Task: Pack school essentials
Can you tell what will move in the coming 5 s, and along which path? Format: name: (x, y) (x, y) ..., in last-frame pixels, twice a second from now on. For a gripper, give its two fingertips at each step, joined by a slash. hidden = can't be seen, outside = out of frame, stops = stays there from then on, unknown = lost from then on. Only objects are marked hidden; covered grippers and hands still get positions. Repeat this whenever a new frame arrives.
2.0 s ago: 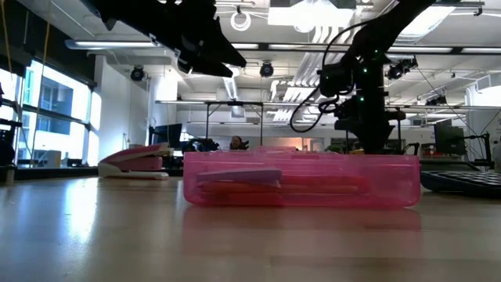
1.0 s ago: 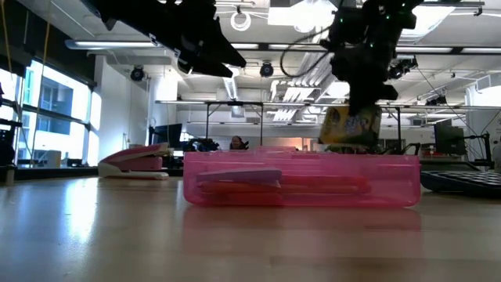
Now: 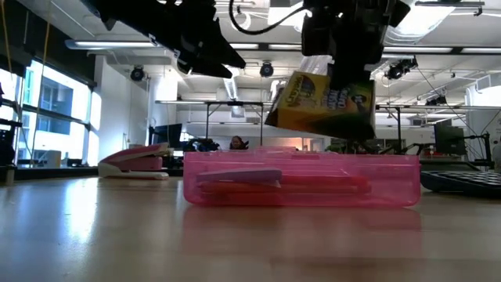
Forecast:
yellow Crayola crayon box: (323, 105) (317, 114) (320, 122) (323, 131) (339, 153) stops
robot's right gripper: (332, 91)/(332, 98) (330, 100)/(327, 108) (334, 111)/(330, 119) (335, 111)/(329, 121) (332, 112)/(321, 130) (363, 93)/(350, 112) (398, 83)/(383, 95) (420, 111)/(408, 122) (426, 106)/(409, 113) (415, 99)/(397, 106) (414, 133)/(382, 128)

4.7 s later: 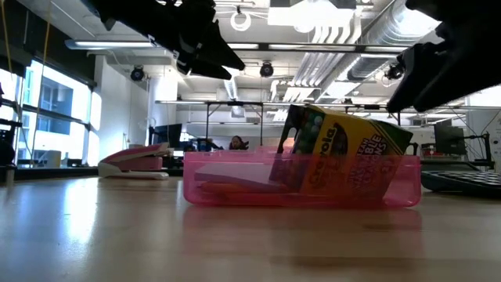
yellow Crayola crayon box: (341, 155) (341, 155) (341, 155) (340, 154) (340, 147) (340, 140) (333, 141) (321, 148) (313, 153) (312, 157) (310, 166)
translucent pink pencil case: (301, 179) (301, 179) (301, 179) (301, 179) (304, 179) (307, 179) (302, 179) (292, 179) (285, 179) stops
purple sticky note pad: (238, 176) (238, 176) (238, 176) (238, 176) (239, 176) (240, 176) (237, 175) (231, 175) (226, 175) stops
orange pens: (286, 190) (286, 190) (286, 190) (286, 190) (288, 190) (290, 190) (286, 189) (278, 189) (274, 189) stops
robot's right gripper: (412, 109)/(388, 110) (404, 128)/(376, 124) (393, 143)/(368, 135) (387, 144)/(373, 140) (385, 142)/(372, 139) (382, 109)/(370, 111) (359, 108)/(352, 117) (350, 126)/(348, 137) (349, 133)/(348, 144) (339, 132)/(341, 147) (337, 126)/(339, 139)

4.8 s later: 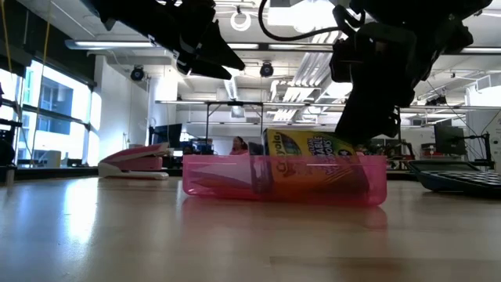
yellow Crayola crayon box: (311, 163) (308, 171) (308, 173) stops
robot's left gripper: (231, 75)/(243, 66) (231, 75)/(243, 66) (232, 73)/(244, 63) (232, 73)/(244, 63) (232, 73)/(244, 63) (232, 73)/(244, 63) (234, 76)/(241, 63) (207, 89)/(201, 76) (180, 131)/(160, 126) (173, 176)/(164, 191) (181, 175)/(181, 188)
robot's right gripper: (336, 135)/(339, 148) (329, 98)/(330, 111) (307, 130)/(311, 139) (324, 144)/(328, 154) (317, 130)/(320, 140) (318, 139)/(322, 149) (323, 137)/(326, 147) (335, 97)/(338, 104) (349, 105)/(355, 109) (349, 129)/(357, 133) (330, 160)/(339, 165)

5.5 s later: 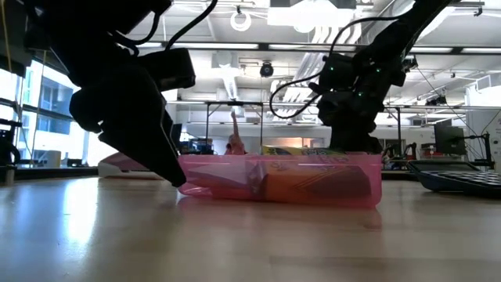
yellow Crayola crayon box: (311, 175) (310, 175) (307, 175) (306, 175) (304, 175) (308, 175) (317, 175) (321, 175) (326, 175) (332, 175) (333, 175)
translucent pink pencil case: (280, 179) (280, 178) (278, 174) (278, 167) (277, 158) (282, 150) (291, 143) (295, 152) (298, 162) (306, 167) (308, 168)
purple sticky note pad: (222, 175) (220, 175) (212, 175) (210, 175) (206, 173) (215, 173) (232, 174) (237, 174) (242, 174) (247, 175) (248, 175)
orange pens: (268, 189) (267, 189) (263, 191) (261, 191) (257, 189) (264, 189) (276, 189) (282, 189) (288, 189) (294, 189) (296, 189)
robot's left gripper: (188, 175)/(188, 181) (195, 173)/(195, 173) (195, 173)/(201, 169) (194, 171)/(206, 166) (194, 172)/(207, 165) (195, 170)/(210, 163) (195, 168)/(213, 161) (194, 168)/(210, 163) (197, 155)/(204, 154) (212, 135)/(215, 141) (240, 123)/(242, 125)
robot's right gripper: (329, 160)/(336, 167) (322, 151)/(328, 159) (313, 136)/(319, 145) (308, 119)/(313, 128) (303, 98)/(307, 110) (301, 80)/(305, 96) (303, 77)/(306, 94) (305, 80)/(309, 95) (311, 114)/(315, 127) (330, 128)/(332, 139) (330, 128)/(332, 139)

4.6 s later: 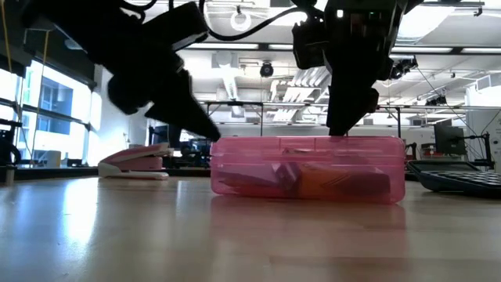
yellow Crayola crayon box: (333, 175) (333, 175) (341, 176) (336, 175) (333, 175) (333, 175) (328, 174) (327, 174) (322, 174) (317, 175) (315, 175)
translucent pink pencil case: (308, 168) (308, 168) (315, 172) (314, 172) (313, 172) (314, 172) (307, 170) (306, 169) (300, 170) (293, 171) (290, 172)
purple sticky note pad: (248, 175) (248, 175) (256, 175) (257, 175) (258, 175) (260, 175) (252, 175) (250, 175) (244, 175) (238, 175) (234, 175)
orange pens: (296, 189) (296, 189) (303, 189) (302, 188) (302, 187) (302, 187) (295, 187) (294, 187) (288, 187) (281, 187) (278, 187)
robot's left gripper: (217, 131)/(220, 137) (242, 132)/(243, 133) (243, 155)/(243, 155) (241, 156)/(241, 156) (239, 159)/(239, 159) (245, 152)/(245, 152) (243, 134)/(243, 134) (236, 140)/(236, 140) (232, 143)/(232, 143) (228, 148)/(228, 148) (227, 149)/(227, 149)
robot's right gripper: (330, 128)/(333, 139) (330, 128)/(332, 139) (356, 141)/(360, 149) (360, 153)/(363, 158) (355, 156)/(359, 160) (351, 143)/(355, 148) (348, 122)/(351, 130) (337, 132)/(341, 139) (315, 154)/(321, 159) (308, 143)/(315, 150) (273, 145)/(280, 154)

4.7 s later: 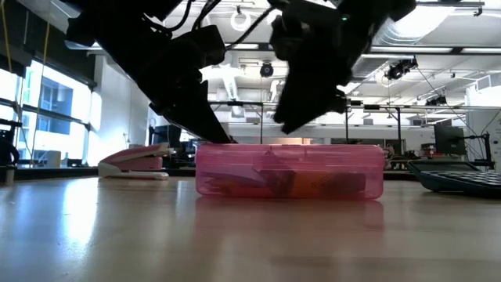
yellow Crayola crayon box: (315, 175) (315, 175) (314, 175) (313, 175) (313, 175) (319, 177) (325, 178) (327, 178) (322, 178) stops
purple sticky note pad: (236, 175) (234, 175) (232, 175) (230, 175) (229, 175) (231, 175) (232, 175) (233, 175) (226, 175) stops
robot's left gripper: (228, 148)/(228, 148) (227, 150)/(227, 150) (226, 151)/(226, 151) (224, 156)/(224, 156) (216, 162)/(216, 162) (223, 163)/(223, 163) (226, 161)/(226, 161) (230, 152)/(230, 152) (227, 145)/(227, 145) (229, 134)/(229, 134) (230, 132)/(230, 132)
robot's right gripper: (279, 122)/(286, 131) (280, 163)/(288, 169) (287, 170)/(289, 172) (289, 179)/(289, 179) (288, 178)/(288, 178) (288, 159)/(288, 159) (284, 136)/(284, 136) (282, 135)/(282, 135) (283, 128)/(283, 128) (297, 117)/(297, 117) (272, 102)/(272, 102)

